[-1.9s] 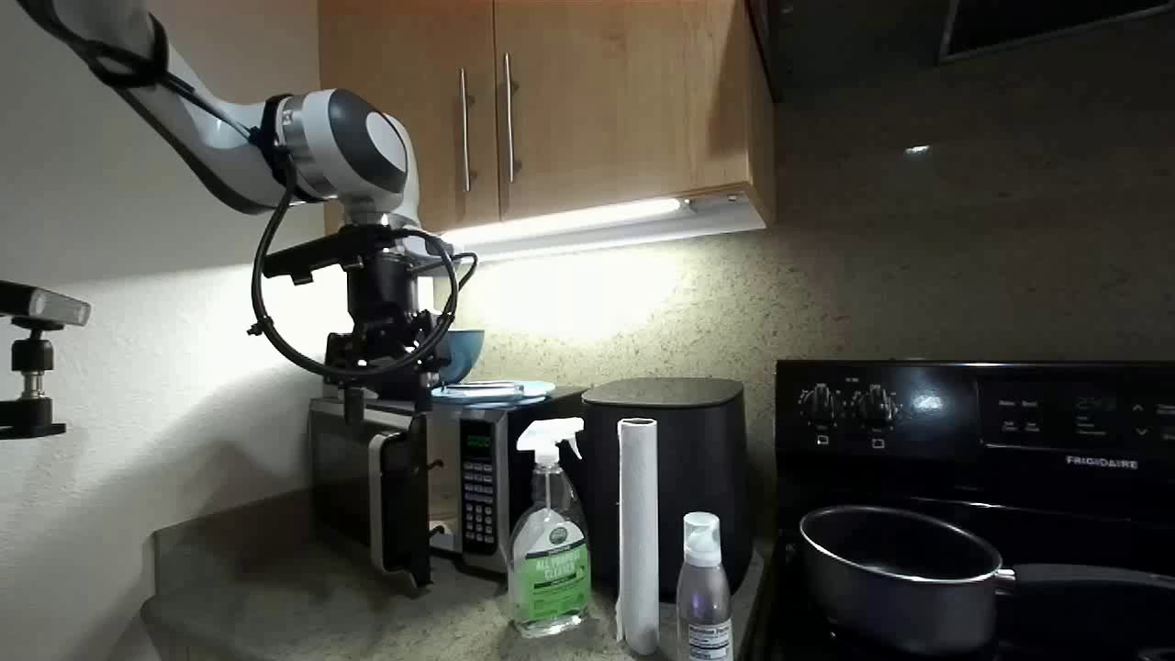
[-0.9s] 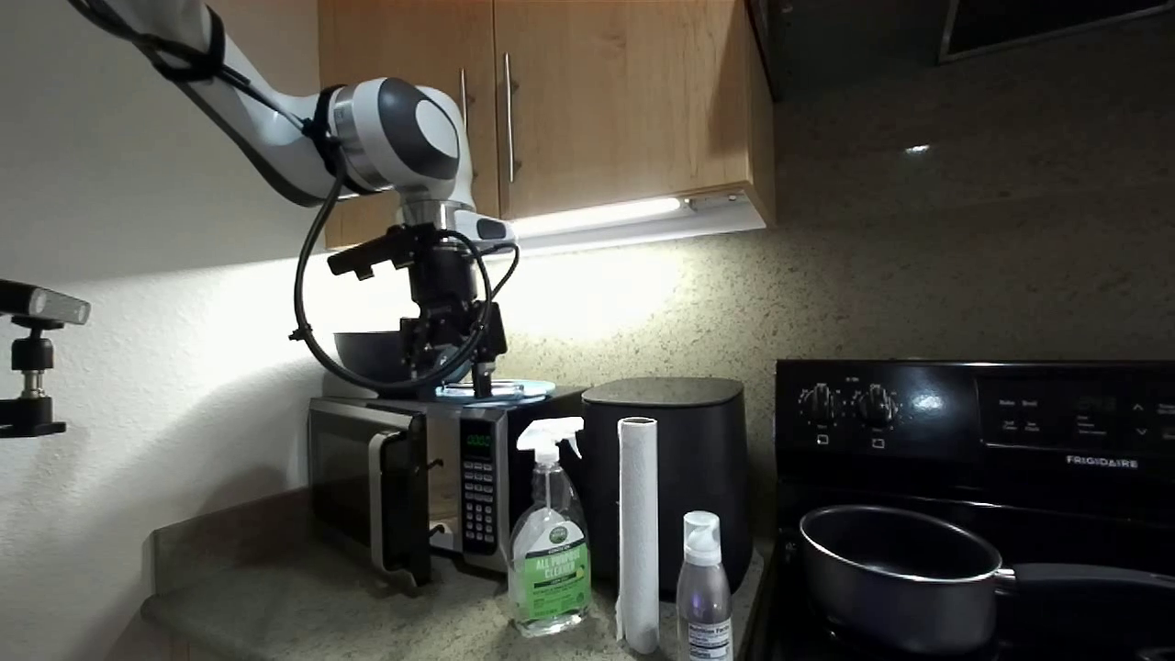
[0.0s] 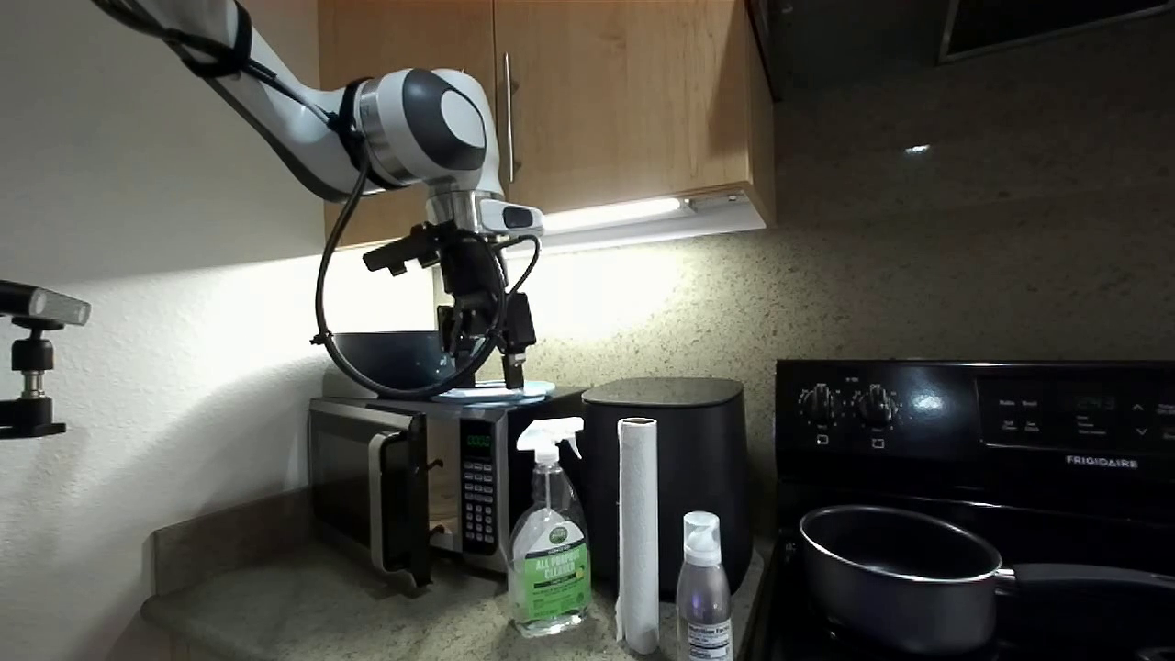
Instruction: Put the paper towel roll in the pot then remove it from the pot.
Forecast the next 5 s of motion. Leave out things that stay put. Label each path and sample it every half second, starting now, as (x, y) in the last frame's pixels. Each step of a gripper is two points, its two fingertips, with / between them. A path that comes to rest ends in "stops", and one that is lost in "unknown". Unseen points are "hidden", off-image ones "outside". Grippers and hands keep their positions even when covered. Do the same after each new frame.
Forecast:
gripper: (514, 389)/(471, 389) (514, 389)/(471, 389) (510, 397)/(482, 386) (516, 401)/(495, 388) (534, 384)/(518, 368) (541, 384)/(526, 368) (608, 377)/(601, 356) (610, 378)/(603, 357) (621, 401)/(615, 379) (625, 406)/(621, 384) (636, 425)/(632, 402)

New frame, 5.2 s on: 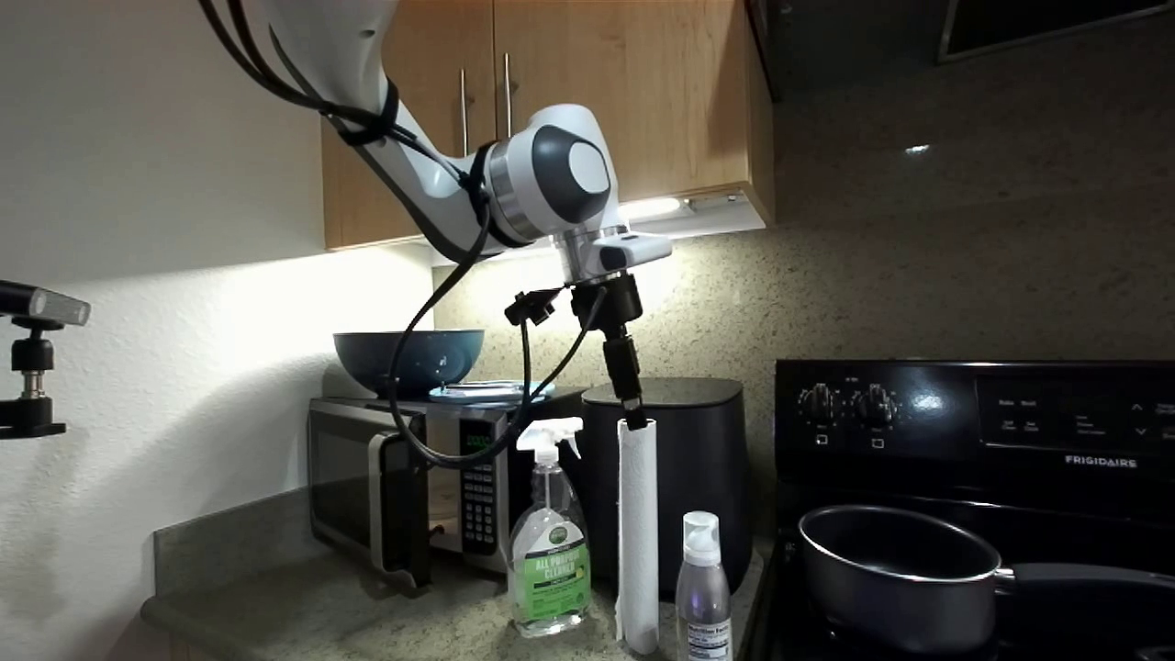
white paper towel roll: (637, 536) (637, 536) (637, 536) (637, 536) (637, 536) (640, 532) (657, 510) (680, 470) (716, 393) (740, 380) (759, 390)
gripper: (639, 429)/(636, 406) (639, 432)/(636, 409) (639, 444)/(636, 421) (636, 447)/(635, 424) (636, 464)/(638, 442) (642, 463)/(643, 452) (647, 449)/(647, 448) (664, 397)/(664, 397) (680, 329)/(680, 328) (692, 317)/(691, 316) (711, 329)/(711, 328)

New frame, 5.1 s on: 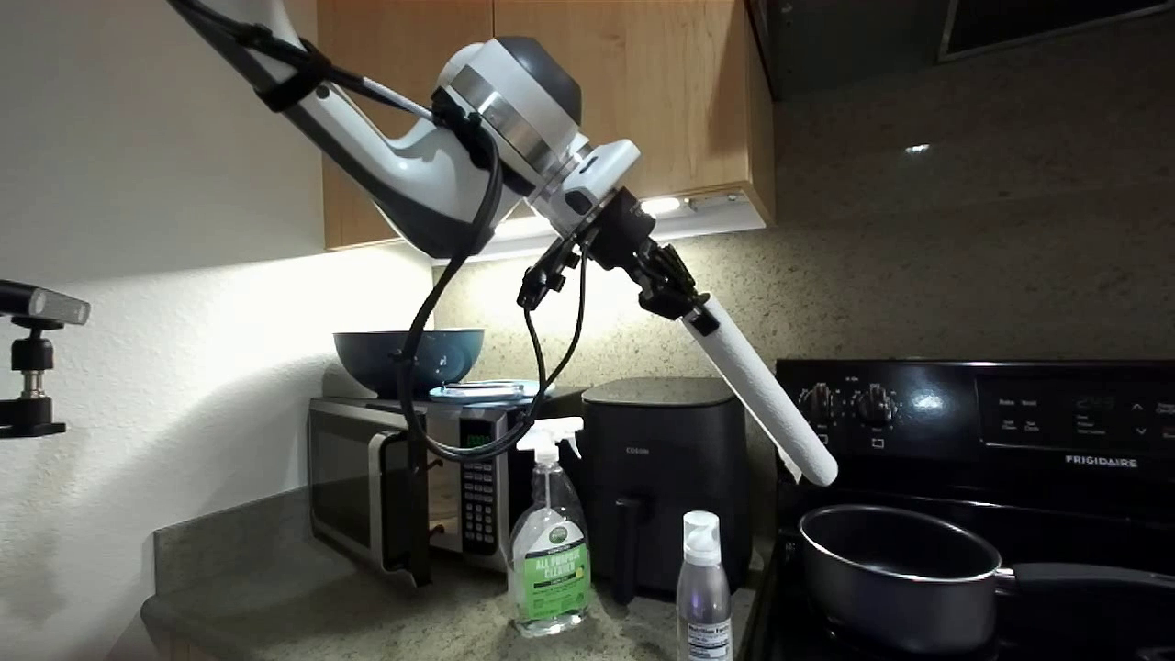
white paper towel roll: (762, 391) (767, 436) (768, 458) (799, 510) (828, 536) stops
gripper: (714, 330)/(714, 329) (723, 370)/(724, 369) (720, 387)/(720, 386) (714, 379)/(716, 364) (714, 380)/(716, 364) (711, 385)/(715, 363) (697, 420)/(704, 381) (700, 429)/(706, 390) (698, 445)/(706, 410) (695, 462)/(706, 433) (706, 481)/(717, 453)

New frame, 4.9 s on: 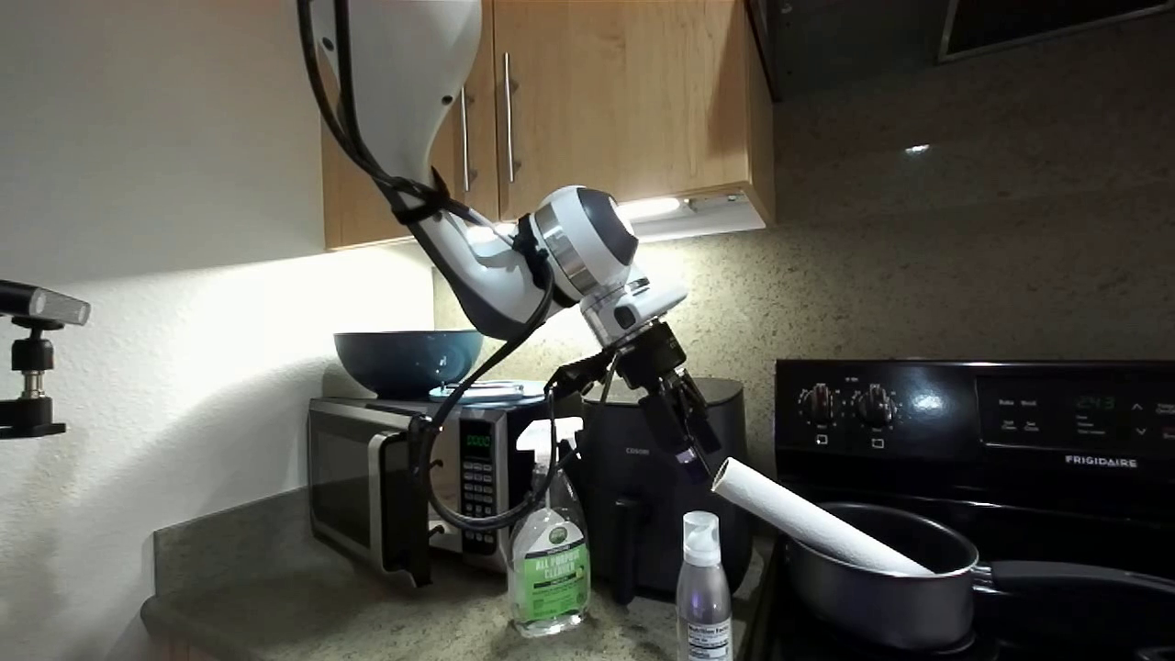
gripper: (706, 481)/(717, 453) (705, 485)/(716, 458) (701, 501)/(712, 474) (707, 503)/(717, 476) (713, 505)/(723, 477) (712, 507)/(721, 479) (701, 498)/(707, 468) (704, 500)/(711, 470) (716, 503)/(722, 473) (742, 482)/(742, 449) (745, 483)/(745, 450)

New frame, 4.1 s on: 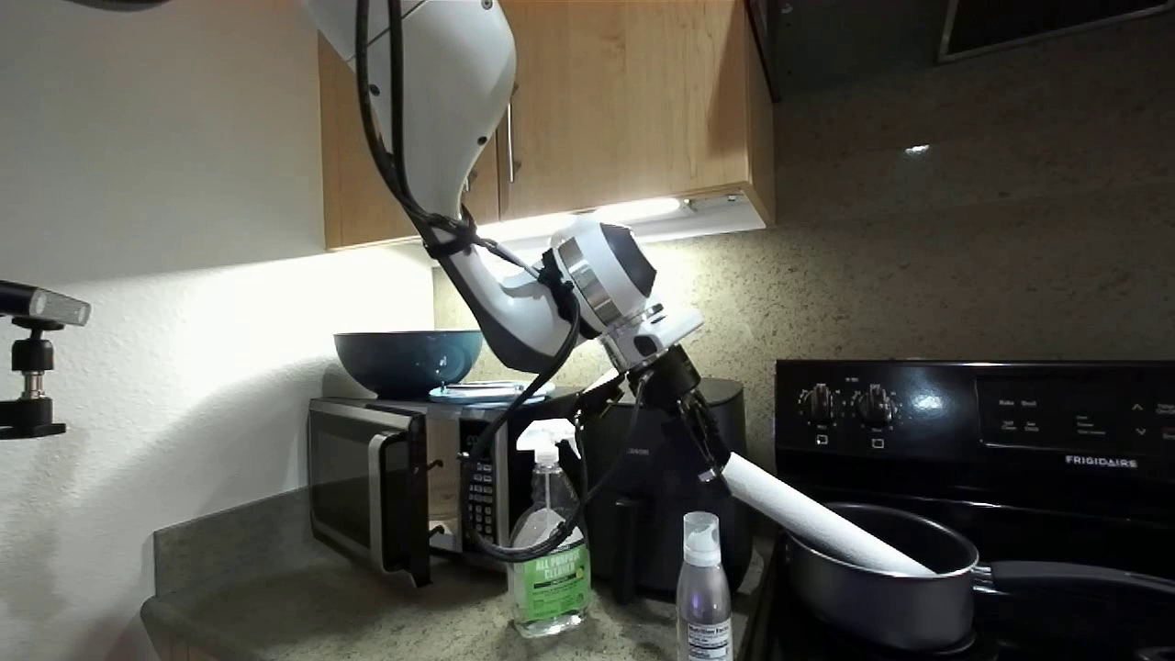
white paper towel roll: (832, 534) (836, 529) (840, 523) (845, 518) (845, 518) (838, 505) (825, 479) (780, 433) (738, 410) (688, 424) (637, 455)
gripper: (725, 497)/(729, 466) (742, 482)/(742, 449) (749, 483)/(749, 450) (763, 480)/(762, 450) (770, 475)/(769, 460) (769, 460)/(769, 459) (762, 439)/(762, 438) (716, 390)/(716, 389) (678, 363)/(678, 362) (630, 370)/(630, 369) (589, 381)/(590, 381)

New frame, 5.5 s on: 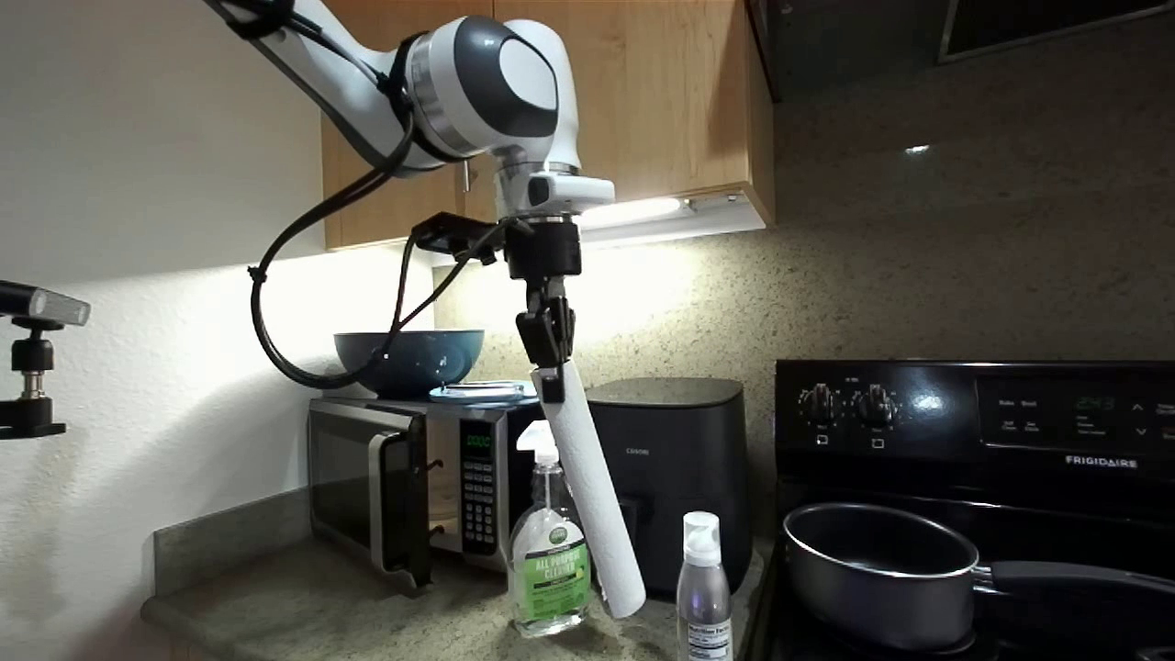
white paper towel roll: (589, 488) (584, 507) (593, 534) (590, 557) (586, 560) (586, 560) (584, 569) (582, 578) (581, 588) (579, 597) (578, 602)
gripper: (557, 403)/(558, 403) (556, 414)/(556, 413) (570, 440)/(570, 440) (579, 453)/(581, 451) (579, 451)/(591, 443) (578, 450)/(591, 442) (578, 450)/(592, 442) (580, 431)/(597, 418) stops

